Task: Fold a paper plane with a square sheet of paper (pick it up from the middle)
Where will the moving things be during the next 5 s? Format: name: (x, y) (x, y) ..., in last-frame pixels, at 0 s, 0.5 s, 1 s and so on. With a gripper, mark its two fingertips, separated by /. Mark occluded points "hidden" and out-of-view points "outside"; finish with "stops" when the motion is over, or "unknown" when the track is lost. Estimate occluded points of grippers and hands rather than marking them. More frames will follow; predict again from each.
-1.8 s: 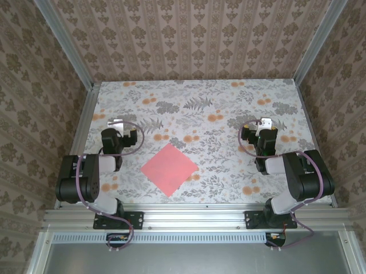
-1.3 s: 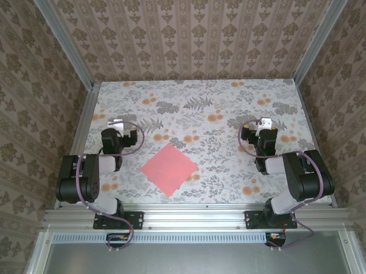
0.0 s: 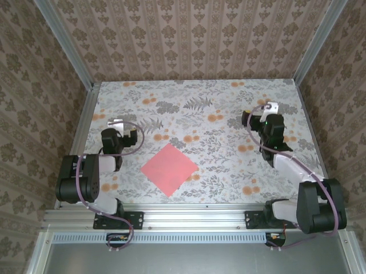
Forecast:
pink square paper sheet: (169, 170) (169, 170) (169, 170) (178, 163) (187, 156) (202, 150) (205, 149) (204, 152) stops
robot's left gripper: (112, 130)/(131, 130) (108, 120)/(129, 120) (94, 135)/(113, 125) (105, 151)/(122, 141) (121, 152)/(137, 145) (147, 146)/(165, 144) (151, 142)/(169, 139) (152, 137)/(170, 135) (149, 137)/(167, 134) (146, 136)/(165, 133) (146, 137)/(164, 133)
robot's right gripper: (248, 111)/(268, 113) (206, 114)/(216, 115) (170, 156)/(178, 153) (164, 164)/(172, 160) (180, 152)/(189, 149) (203, 142)/(216, 140) (202, 146)/(216, 143) (201, 161)/(215, 159) (197, 149)/(214, 145) (194, 152)/(211, 147) (194, 155)/(210, 151)

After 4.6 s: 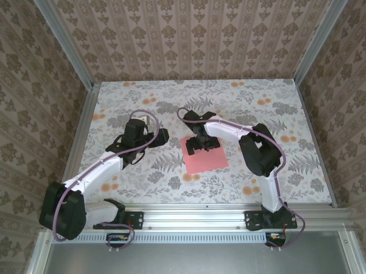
pink square paper sheet: (204, 153) (204, 153) (204, 152) (204, 150) (188, 143) (192, 147) (198, 150) stops
robot's left gripper: (146, 136)/(165, 133) (146, 137)/(164, 133) (146, 137)/(164, 134) (146, 137)/(164, 134) (146, 137)/(164, 134) (159, 137)/(176, 136) (168, 142)/(180, 139) stops
robot's right gripper: (194, 153)/(211, 148) (194, 155)/(210, 151) (196, 154)/(207, 152) (197, 151)/(205, 149) (187, 141)/(194, 142) (193, 144)/(202, 147) (200, 150)/(211, 152) (201, 149)/(212, 152) (200, 150)/(211, 152) stops

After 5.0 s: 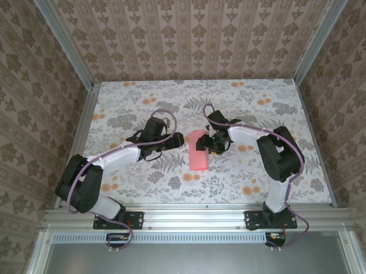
robot's left gripper: (170, 142)/(182, 139) (170, 142)/(181, 140) (170, 142)/(181, 140) (179, 140)/(184, 140) (188, 146)/(188, 146) (189, 148)/(189, 148) (183, 146)/(183, 146) (177, 145)/(178, 145) stops

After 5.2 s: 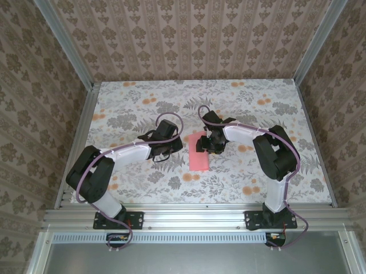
robot's left gripper: (179, 145)/(179, 145) (179, 145)/(180, 145) (180, 145)/(180, 144) (184, 144)/(184, 144) (190, 148)/(190, 147) (191, 151)/(191, 151) stops
robot's right gripper: (200, 151)/(210, 153) (199, 151)/(210, 152) (199, 151)/(210, 153) (200, 151)/(210, 153) (200, 151)/(210, 153) (200, 151)/(210, 153) (199, 151)/(210, 153) (205, 145)/(214, 147) (199, 147)/(201, 147) (202, 151)/(204, 151) (201, 152)/(203, 152)

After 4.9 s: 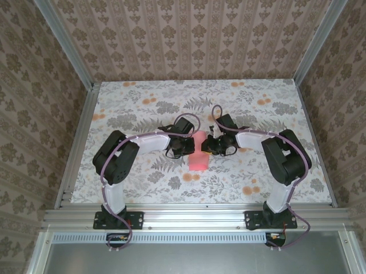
robot's right gripper: (201, 150)/(203, 151) (203, 158)/(205, 159) (203, 159)/(205, 160) (204, 162)/(206, 163) (204, 166)/(206, 167) (205, 169)/(206, 169) (205, 169)/(207, 170) (205, 164)/(207, 164) (204, 157)/(206, 158) (205, 150)/(207, 150) (204, 146)/(206, 147)

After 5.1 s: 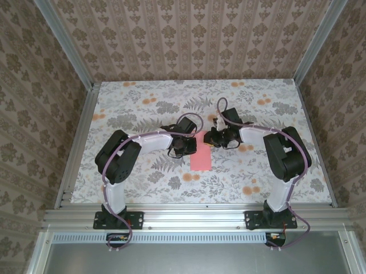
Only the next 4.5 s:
robot's right gripper: (203, 142)/(205, 143) (204, 145)/(206, 146) (204, 140)/(206, 141) (205, 138)/(206, 139) (205, 137)/(207, 138) (207, 134)/(209, 136) stops

